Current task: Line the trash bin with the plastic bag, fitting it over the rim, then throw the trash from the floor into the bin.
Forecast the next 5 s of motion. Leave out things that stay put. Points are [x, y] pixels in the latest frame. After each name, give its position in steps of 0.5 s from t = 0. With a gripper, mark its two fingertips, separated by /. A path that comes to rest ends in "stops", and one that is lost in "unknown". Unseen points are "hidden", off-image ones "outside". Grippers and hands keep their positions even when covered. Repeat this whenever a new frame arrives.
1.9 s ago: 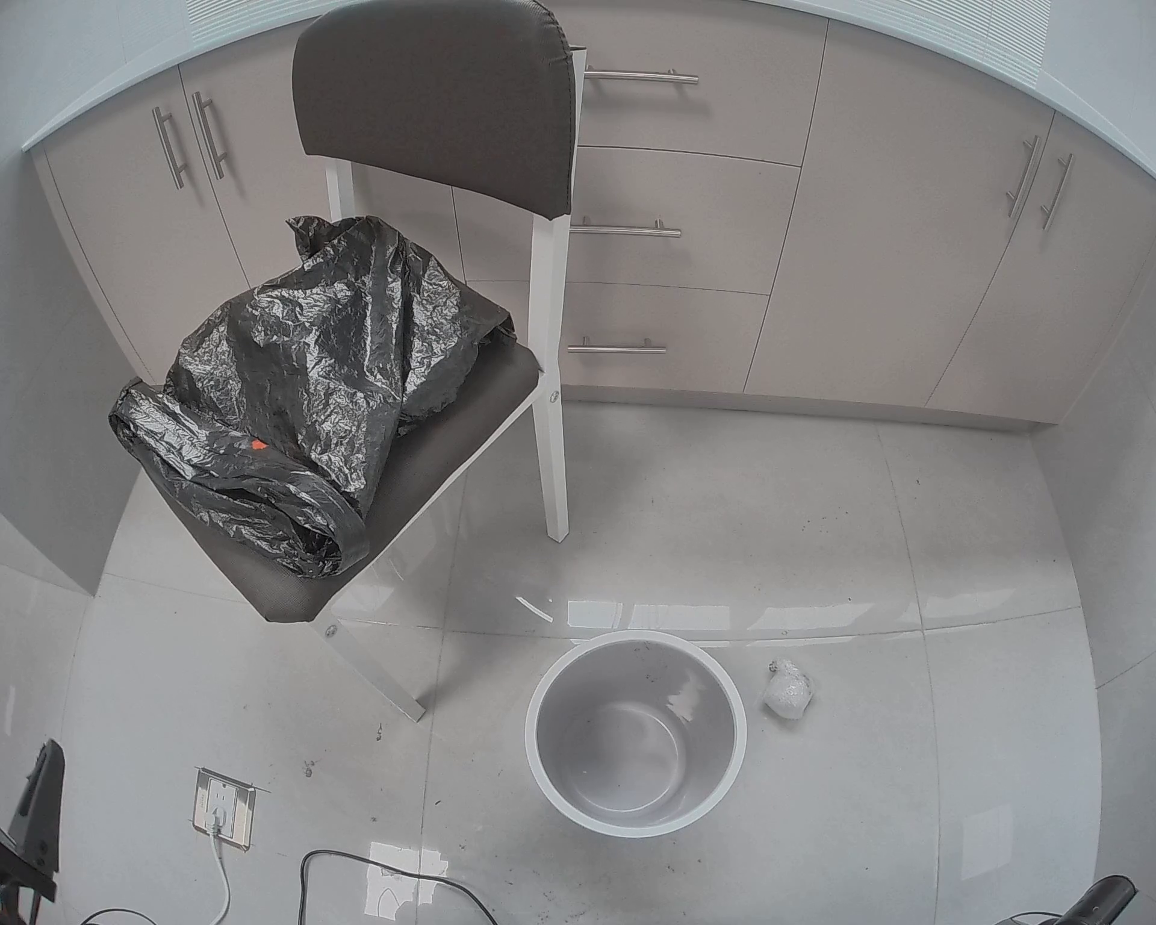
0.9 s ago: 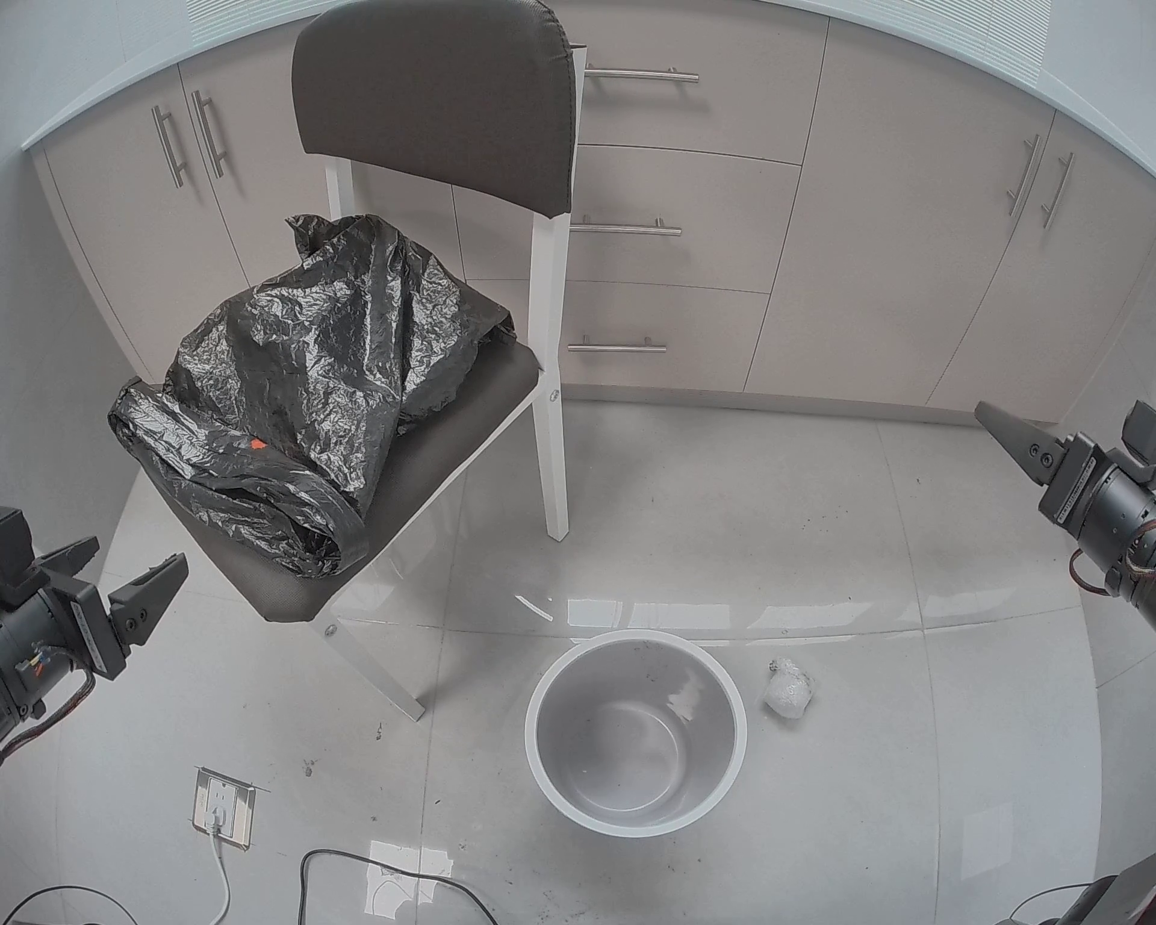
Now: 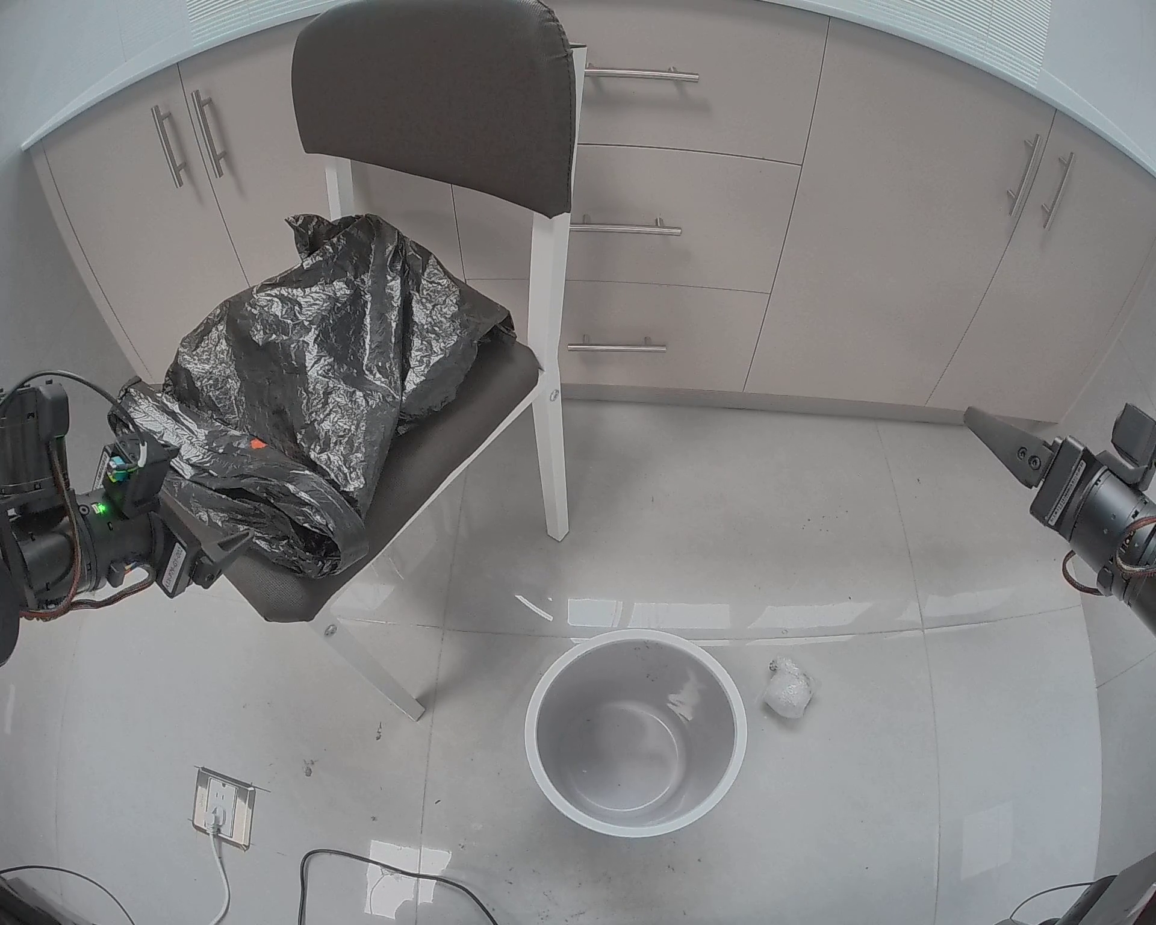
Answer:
black plastic bag: [311, 390] [311, 390] [312, 390] [316, 388] [319, 379] [335, 380] [372, 431] [450, 513] [541, 529] [580, 501] [606, 484]
robot's left gripper: [173, 455]/[245, 532] [199, 437]/[267, 513] [242, 435]/[310, 515] [275, 438]/[343, 520] [311, 459]/[314, 463] [331, 409]/[335, 410] [274, 353]/[278, 349] [345, 507]/[346, 505] [431, 424]/[432, 420] [447, 386]/[448, 381] [448, 366]/[449, 360]
robot's right gripper: [974, 413]/[1028, 450] [974, 411]/[1027, 448] [982, 395]/[1034, 436] [984, 393]/[1036, 434] [985, 391]/[1037, 432] [985, 392]/[1036, 433] [946, 439]/[1000, 472] [864, 534]/[925, 546] [783, 629]/[849, 615] [684, 746]/[760, 699] [612, 776]/[698, 721]

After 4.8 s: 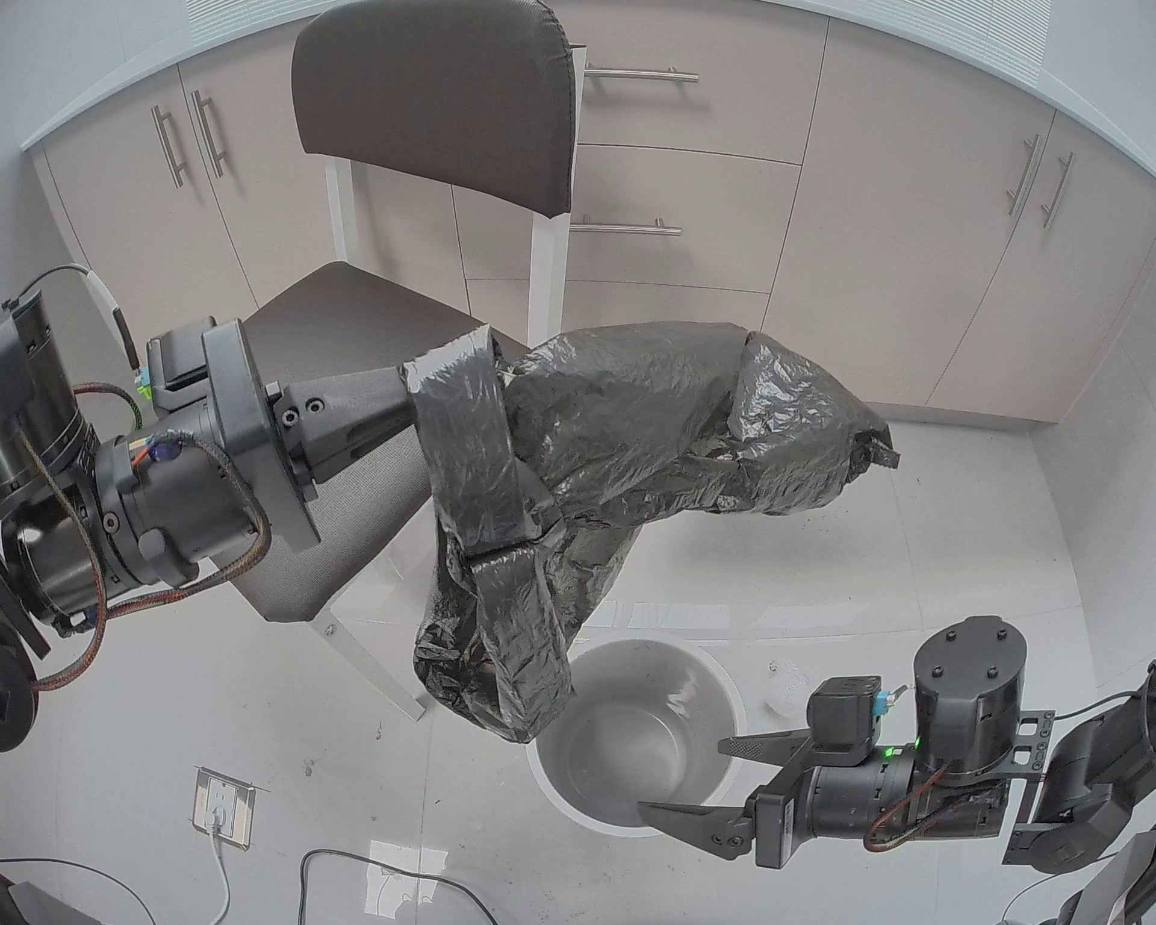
black plastic bag: [603, 484] [613, 484] [632, 481] [635, 486] [634, 480] [634, 472] [635, 462] [636, 453] [641, 474] [656, 545] [662, 597]
robot's left gripper: [448, 379]/[449, 373] [474, 363]/[475, 357] [507, 374]/[509, 368] [508, 376]/[510, 370] [508, 377]/[510, 371] [506, 376]/[508, 370] [502, 373]/[504, 367] [502, 377]/[504, 371] [516, 405]/[519, 400] [546, 498]/[549, 495] [529, 607]/[532, 606]
robot's right gripper: [647, 803]/[726, 743] [538, 827]/[633, 771] [546, 753]/[657, 728] [557, 712]/[670, 701] [560, 705]/[674, 694] [540, 696]/[657, 681] [569, 673]/[645, 665] [620, 652]/[626, 652] [685, 616]/[690, 615] [749, 634]/[751, 634] [771, 653]/[773, 654]

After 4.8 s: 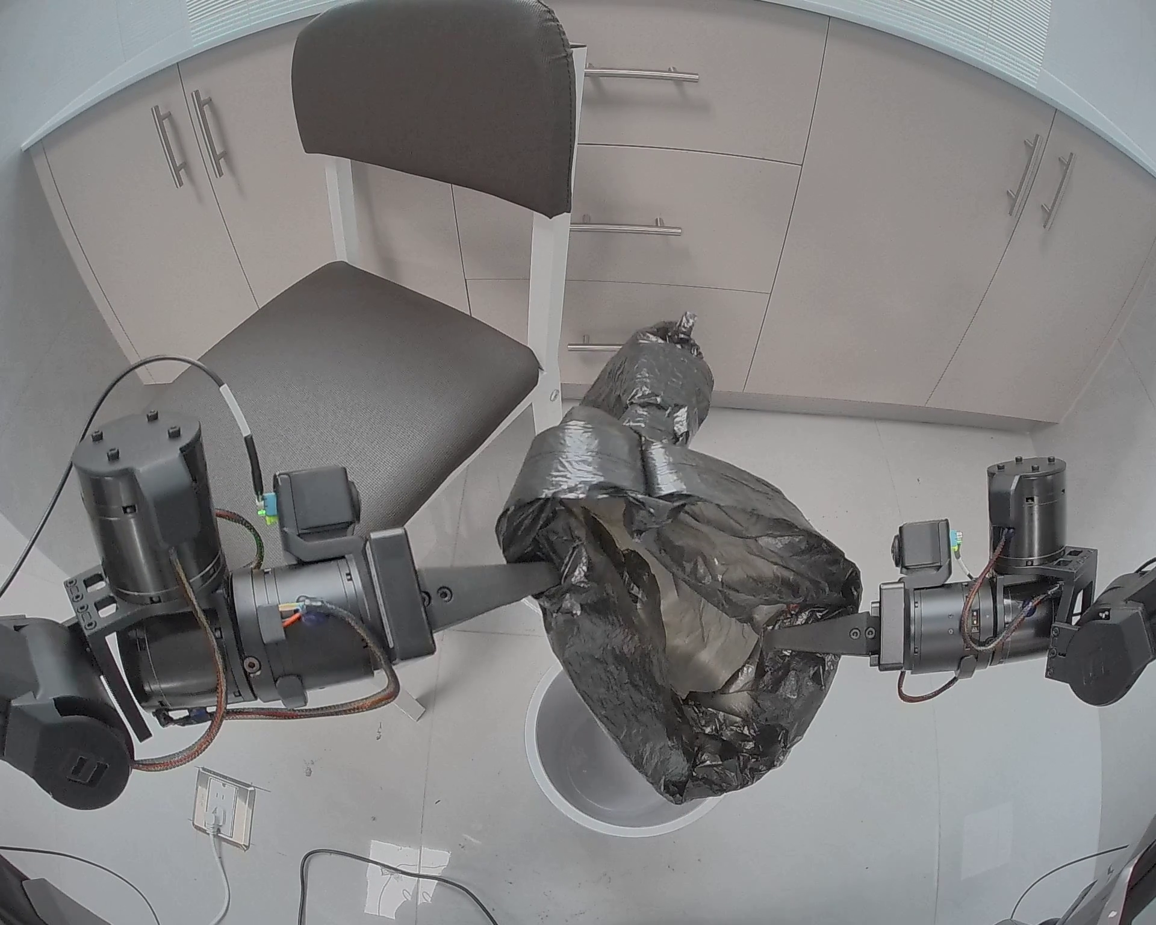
black plastic bag: [672, 580] [648, 622] [638, 650] [651, 676] [650, 699] [644, 721] [639, 743] [634, 742] [629, 739] stops
robot's left gripper: [546, 575]/[549, 573] [520, 647]/[523, 646] [523, 694]/[526, 694] [522, 693]/[524, 691] [534, 747]/[537, 746] [526, 758]/[529, 757] [523, 761]/[526, 760] [521, 760]/[524, 759] [502, 756]/[505, 755] [488, 801]/[491, 800] [481, 749]/[484, 749]
robot's right gripper: [771, 638]/[773, 638] [755, 676]/[757, 676] [749, 734]/[751, 734] [770, 759]/[771, 758] [747, 813]/[749, 812] [728, 837]/[730, 835] [724, 817]/[727, 816] [723, 792]/[725, 791] [721, 742]/[723, 741] [719, 733]/[722, 733] [723, 730]/[726, 729]

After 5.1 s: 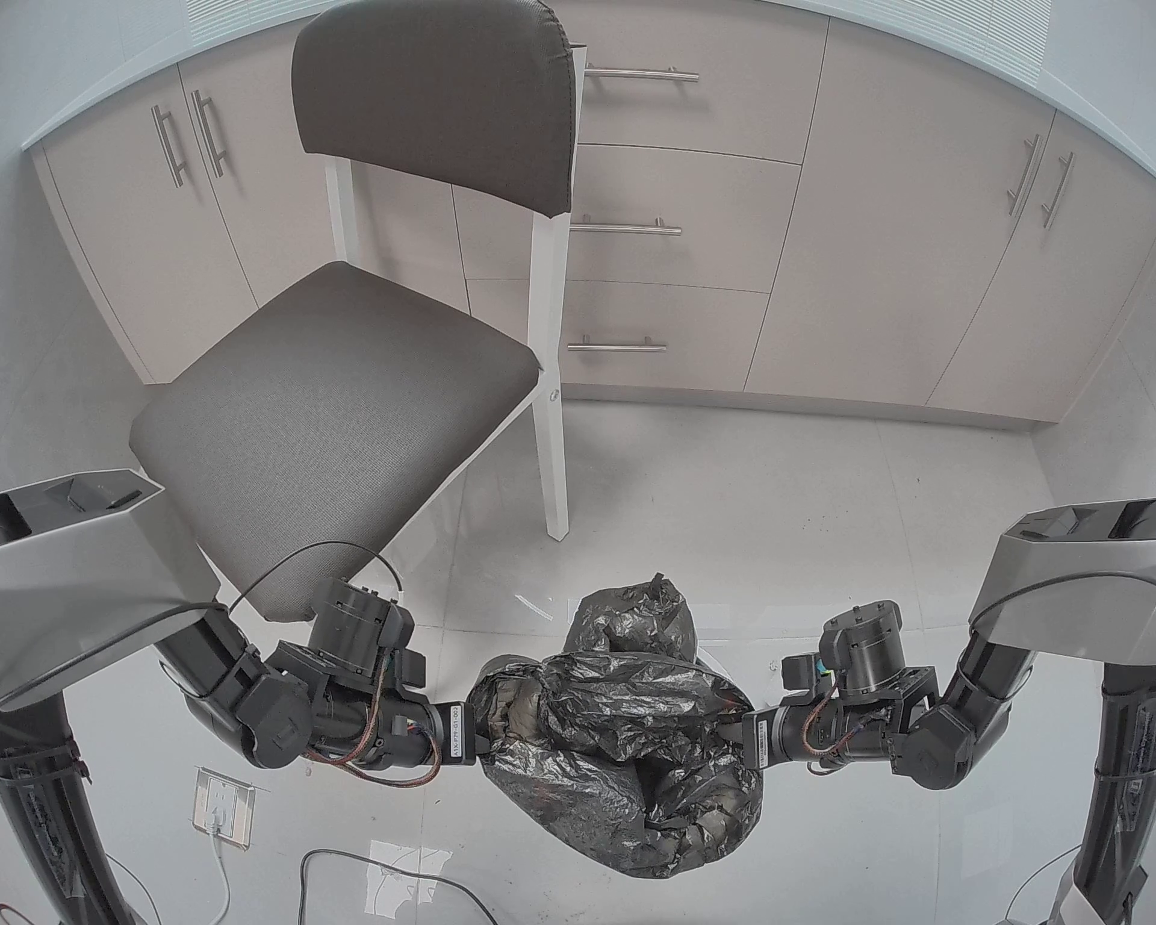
robot's right gripper: [724, 727]/[727, 726] [739, 727]/[742, 726] [756, 712]/[759, 711] [757, 697]/[761, 696] [740, 700]/[783, 686] [724, 680]/[796, 656] [660, 628]/[740, 610] [604, 538]/[663, 533] [623, 510]/[626, 510] [641, 545]/[645, 545] [647, 579]/[651, 579]

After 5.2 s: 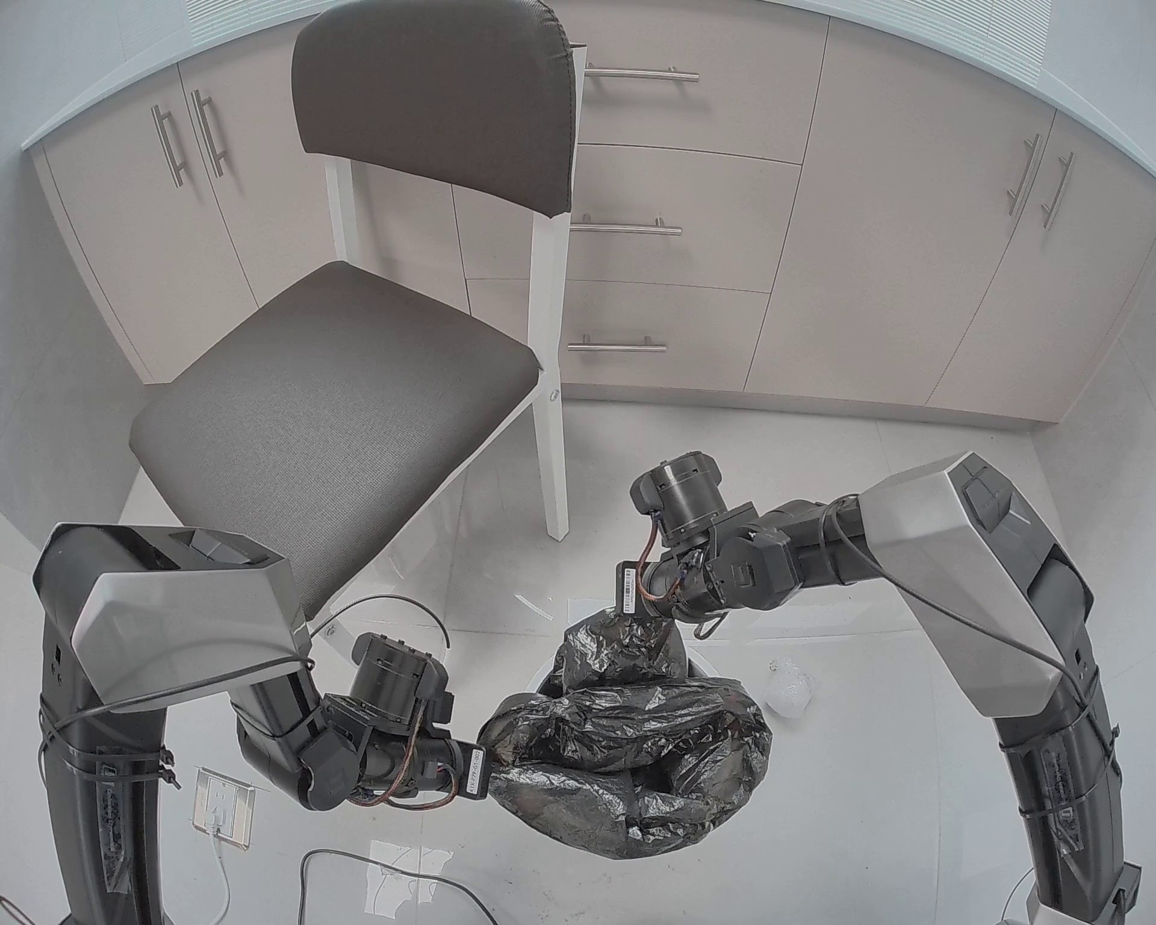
robot's right gripper: [644, 597]/[648, 597] [627, 612]/[631, 612] [616, 648]/[620, 648] [617, 680]/[620, 679] [627, 678]/[631, 678] [627, 677]/[630, 677] [626, 675]/[630, 675] [644, 665]/[648, 664] [660, 636]/[664, 635] [619, 644]/[709, 608] [639, 675]/[720, 626]

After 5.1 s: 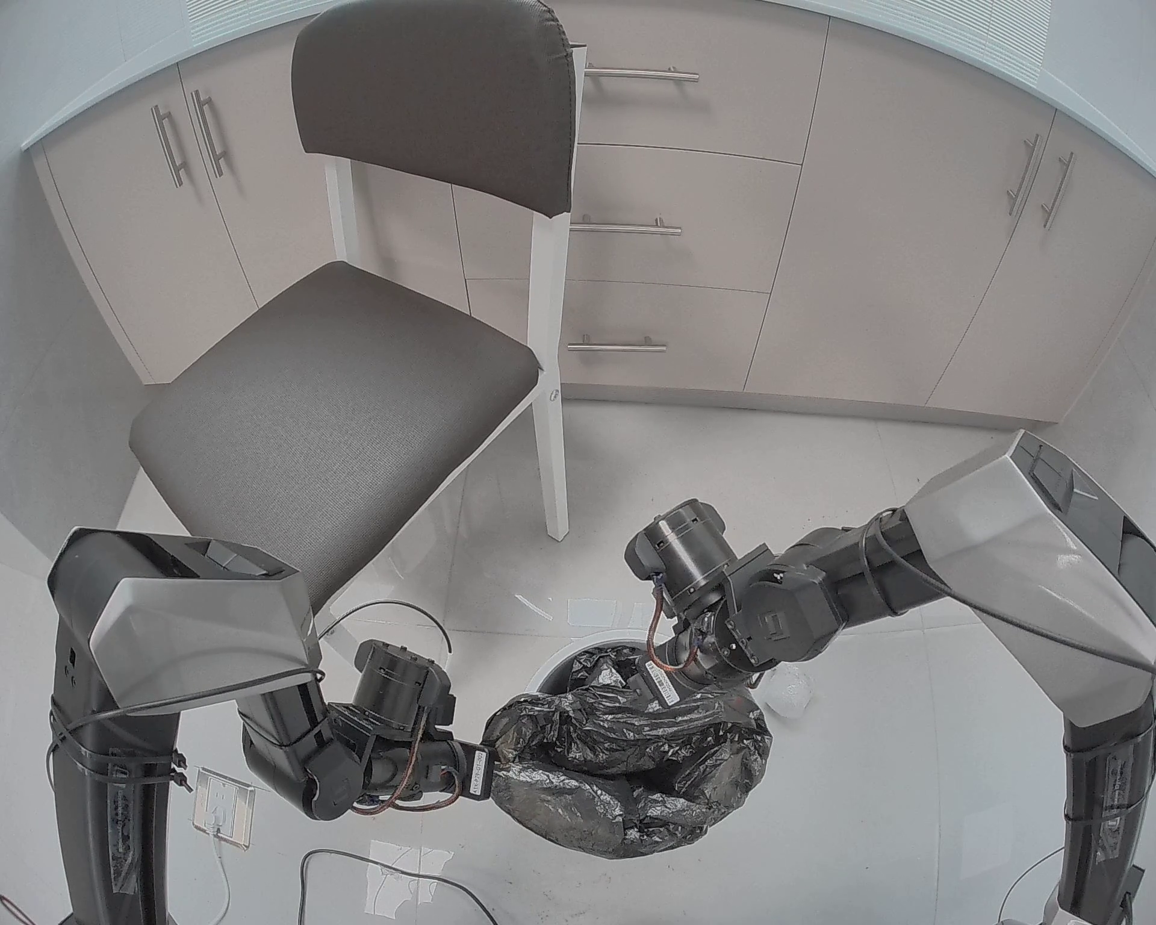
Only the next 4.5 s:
black plastic bag: [629, 755] [629, 755] [629, 755] [629, 755] [629, 755] [628, 753] [627, 747] [629, 741] [632, 728] [632, 732]
robot's left gripper: [483, 758]/[487, 759] [483, 758]/[487, 759] [483, 758]/[486, 758] [483, 758]/[486, 759] [483, 758]/[486, 758] [484, 754]/[488, 755] [487, 744]/[491, 745] [487, 709]/[490, 710] [485, 695]/[488, 695] [483, 693]/[486, 694]
robot's right gripper: [644, 683]/[724, 633] [643, 715]/[721, 663] [646, 714]/[723, 665] [654, 720]/[731, 667] [660, 737]/[734, 682] [647, 720]/[722, 669] [659, 684]/[735, 640] [649, 645]/[726, 608] [641, 628]/[717, 595] [646, 623]/[723, 590]

